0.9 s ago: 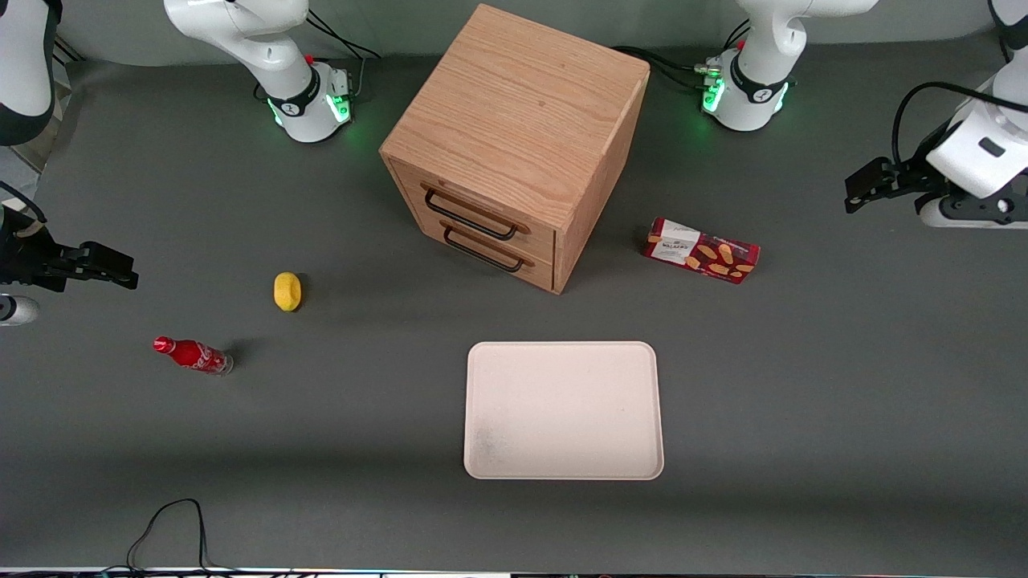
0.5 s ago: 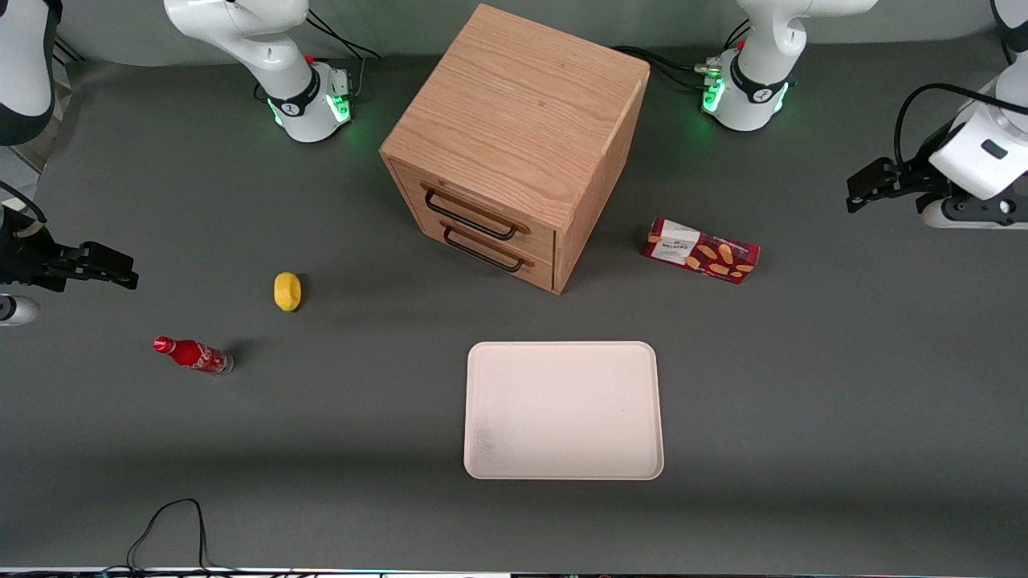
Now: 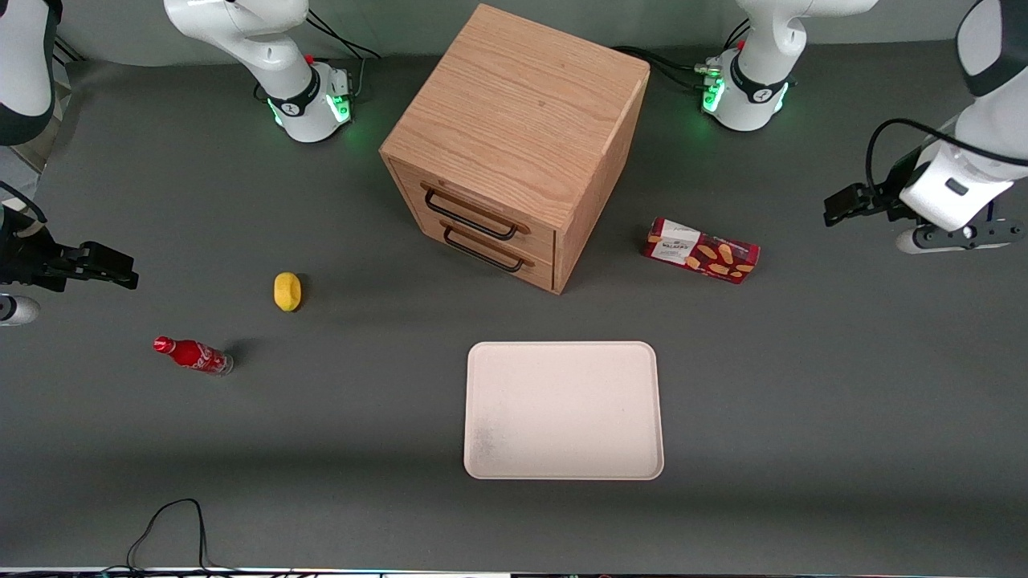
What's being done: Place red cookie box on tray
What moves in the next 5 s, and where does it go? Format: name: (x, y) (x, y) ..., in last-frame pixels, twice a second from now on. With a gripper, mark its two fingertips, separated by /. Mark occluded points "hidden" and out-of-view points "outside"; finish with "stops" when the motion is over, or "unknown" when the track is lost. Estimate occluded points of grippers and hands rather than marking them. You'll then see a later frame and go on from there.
red cookie box: (702, 250) (702, 250) (702, 250) (703, 250) (704, 250) (705, 250) (731, 277) (748, 310) (725, 351) (675, 383) (657, 393)
right gripper: (826, 222)/(826, 202) (719, 243)/(711, 231) (701, 253)/(694, 241) (695, 257)/(692, 244) (697, 258)/(699, 243) (698, 258)/(706, 243) (720, 281)/(733, 267) (730, 310)/(750, 299) (704, 345)/(729, 340) (654, 377)/(681, 374) (644, 385)/(666, 381)

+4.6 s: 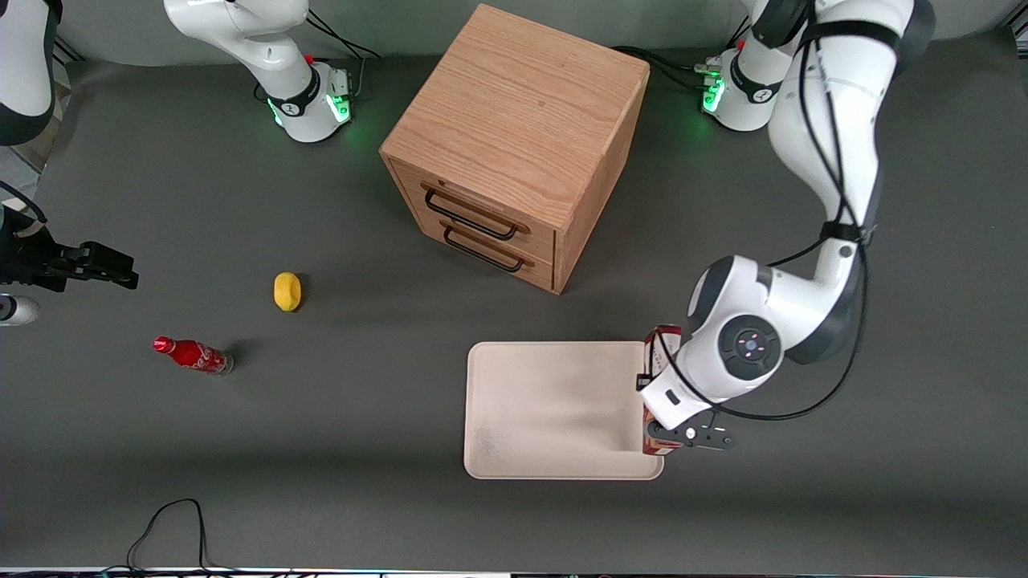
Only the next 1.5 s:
red cookie box: (662, 390) (655, 395) (649, 399) (642, 403)

